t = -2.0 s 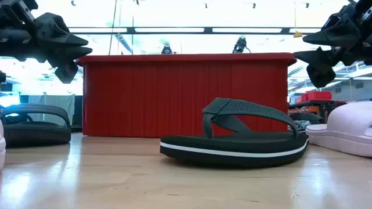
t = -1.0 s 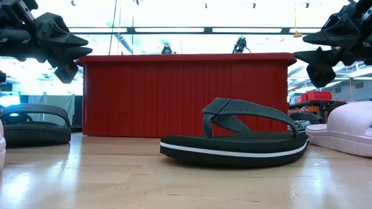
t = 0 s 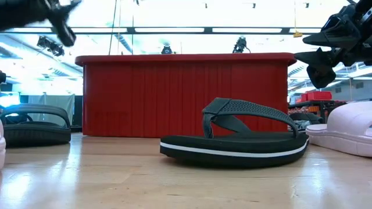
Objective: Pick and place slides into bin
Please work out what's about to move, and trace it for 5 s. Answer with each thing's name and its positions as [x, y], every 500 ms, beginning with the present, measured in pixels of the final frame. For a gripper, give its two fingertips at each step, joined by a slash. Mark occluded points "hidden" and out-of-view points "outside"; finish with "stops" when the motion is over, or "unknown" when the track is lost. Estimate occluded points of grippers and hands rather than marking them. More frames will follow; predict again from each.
robot's right gripper: [304, 41]/[294, 55] [304, 41]/[294, 55] [309, 6]/[297, 24] outside outside outside outside [344, 117]/[341, 112] [332, 130]/[333, 123] [325, 141]/[328, 136] [332, 136]/[332, 136]

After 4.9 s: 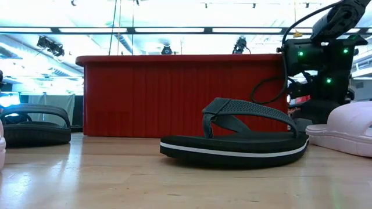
black flip-flop with white stripe: [235, 139] [226, 140] [226, 140] [226, 140] [224, 141] [236, 144] [236, 144] [236, 144] [243, 147] [251, 148] [256, 149]
black flip-flop: [314, 125] [324, 125] [324, 125] [322, 126] [322, 126] [322, 124] [321, 122] [314, 117] [316, 115] [268, 48] [239, 5]
pink slide: [355, 131] [349, 132] [349, 132] [349, 132] [345, 132] [338, 134] [338, 134] [338, 134] [332, 135] [328, 135] [325, 135]
robot's right gripper: [329, 140]/[329, 140] [344, 113]/[344, 113] [329, 114]/[332, 113] [323, 117]/[329, 112] [319, 133]/[327, 131] [311, 127]/[325, 131] [298, 126]/[313, 129] [287, 132]/[298, 135] [304, 127]/[304, 127] outside outside

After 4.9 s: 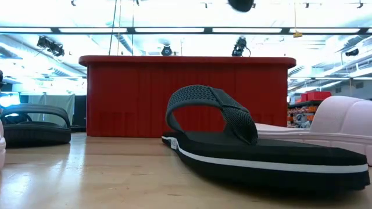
black flip-flop with white stripe: [256, 149] [256, 149] [256, 149] [256, 149] [256, 149] [256, 149] [256, 149] [256, 149] [256, 149] [249, 114] [238, 62]
black flip-flop: [241, 0] [225, 35] hidden hidden hidden hidden hidden hidden hidden hidden hidden
robot's right gripper: outside [229, 17]/[229, 17] [228, 83]/[228, 83] [235, 105]/[235, 105] [236, 107]/[238, 108] [234, 77]/[237, 79] outside outside/[264, 9] [230, 72]/[203, 79] [255, 73]/[220, 90] [241, 87]/[237, 89]

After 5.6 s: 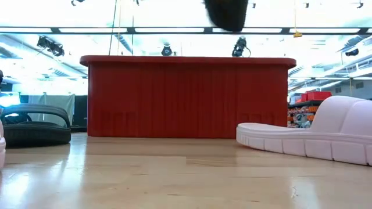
black flip-flop with white stripe: [226, 3] [239, 15] hidden hidden hidden hidden hidden hidden hidden hidden hidden
robot's left gripper: outside outside outside outside outside outside outside outside outside outside [65, 35]/[67, 31]
robot's right gripper: outside [230, 3]/[230, 3] [207, 66]/[207, 66] [199, 96]/[199, 96] [193, 103]/[192, 103] [193, 102]/[193, 102] [218, 112]/[218, 112] [212, 108]/[210, 108] [211, 106]/[208, 104] [201, 17]/[199, 23] outside

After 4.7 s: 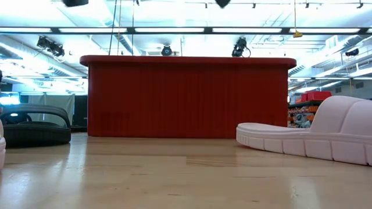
black flip-flop: [33, 128] [30, 129] [27, 131] [25, 131] [22, 122] [19, 109] hidden hidden hidden hidden hidden
robot's left gripper: outside [48, 54]/[50, 51] [21, 88]/[10, 92] [12, 118]/[5, 126] [5, 120]/[4, 121] outside outside [158, 11]/[158, 11] [178, 72]/[178, 72] [176, 93]/[176, 94] [170, 97]/[171, 99]

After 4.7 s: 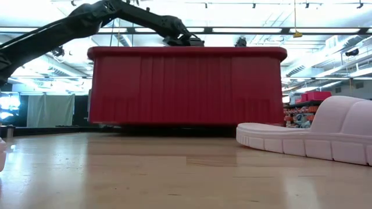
red plastic bin: [187, 88] [187, 93] [187, 97] stops
robot's left gripper: [171, 97]/[172, 98] [170, 97]/[171, 99] [170, 85]/[170, 86] [175, 42]/[175, 42] outside outside outside outside outside outside outside

